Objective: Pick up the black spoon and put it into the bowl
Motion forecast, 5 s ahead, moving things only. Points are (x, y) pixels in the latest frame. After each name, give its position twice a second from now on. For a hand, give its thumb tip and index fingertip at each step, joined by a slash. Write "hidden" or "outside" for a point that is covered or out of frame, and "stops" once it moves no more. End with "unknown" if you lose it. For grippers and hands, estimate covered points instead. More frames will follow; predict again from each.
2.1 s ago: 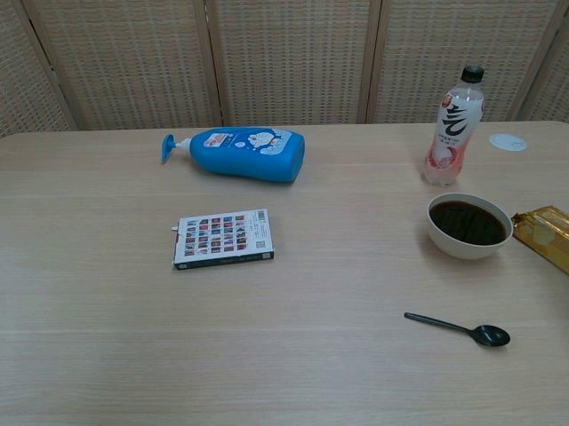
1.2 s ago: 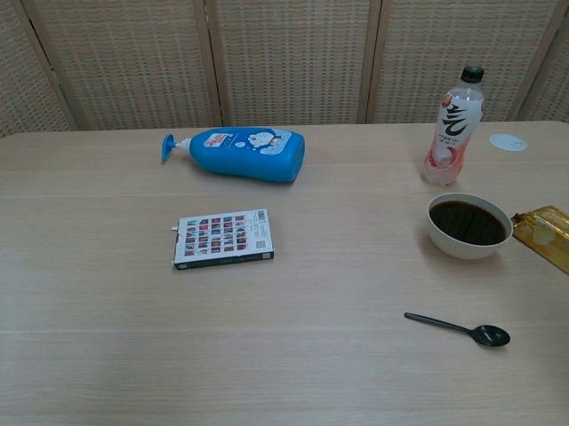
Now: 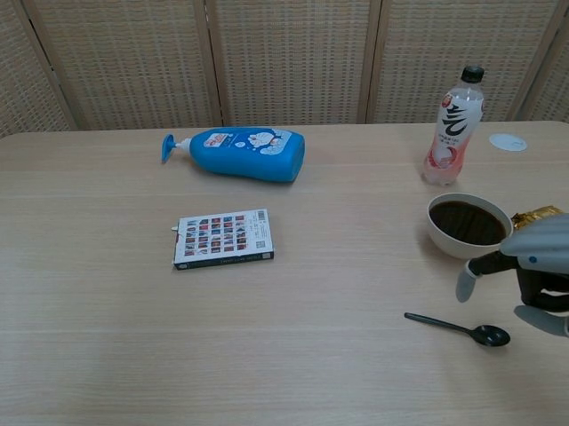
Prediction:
black plastic spoon: (462, 329) (462, 329) (462, 329) (462, 329) (464, 327) (465, 324) (466, 324) (472, 326) (477, 329) stops
right robot hand: (516, 310)/(461, 300) (523, 331)/(472, 321) (527, 342)/(479, 331) (532, 343)/(484, 333) (539, 336)/(493, 326) (543, 323)/(497, 313) (547, 336)/(499, 326) (551, 333)/(504, 323) (541, 315)/(501, 307) (513, 301)/(484, 290) (479, 318)/(457, 293)

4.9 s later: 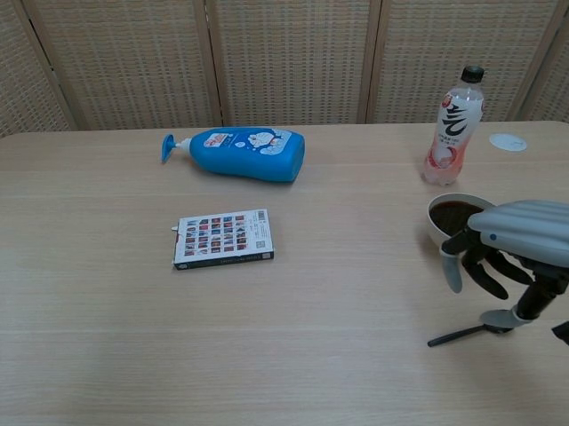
black plastic spoon: (477, 329) (477, 329) (477, 329) (477, 329) (477, 329) (477, 329) (477, 329) (475, 328) (470, 323) (479, 319) (479, 274)
right robot hand: (482, 317)/(458, 291) (462, 324)/(450, 303) (453, 331)/(447, 314) (452, 333)/(441, 315) (451, 336)/(438, 320) (451, 340)/(441, 327) (447, 344)/(439, 334) (443, 343)/(439, 335) (443, 342)/(439, 335) (452, 336)/(448, 330) (446, 283)/(442, 277)

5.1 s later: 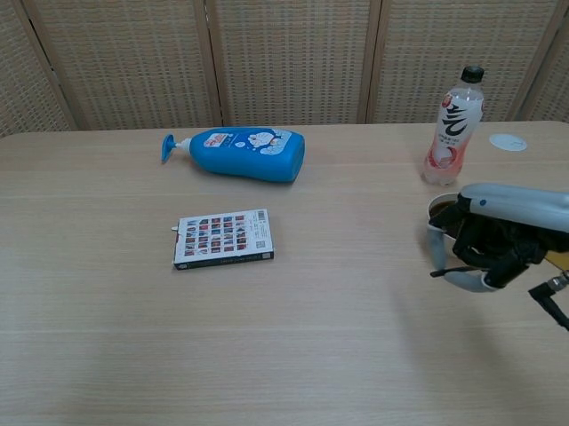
black plastic spoon: (478, 268) (453, 229) (445, 200) (448, 202) (462, 212) (466, 221) (464, 215) (464, 216) (459, 214) (464, 218) (470, 219)
right robot hand: (445, 276)/(441, 270) (427, 213)/(422, 207) (423, 178)/(421, 172) (425, 183)/(424, 177) (438, 196)/(437, 191) (440, 210)/(439, 204) (439, 202)/(438, 196) (439, 203)/(437, 198) (434, 201)/(433, 196) (440, 205)/(438, 200) (446, 207)/(445, 201)

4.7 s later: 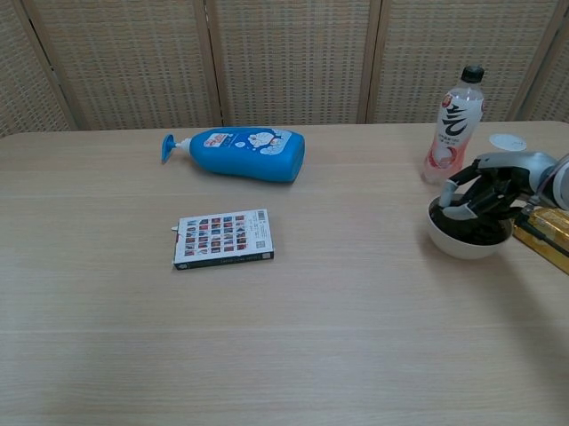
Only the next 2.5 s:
black plastic spoon: (468, 222) (472, 217) (478, 215) (481, 222) stops
white bowl of dark liquid: (469, 226) (469, 226) (477, 227) (487, 229) stops
right robot hand: (444, 210)/(442, 205) (448, 204)/(447, 199) (454, 201)/(453, 196) (458, 212)/(454, 196) (462, 197)/(452, 169) (505, 157)/(496, 120)

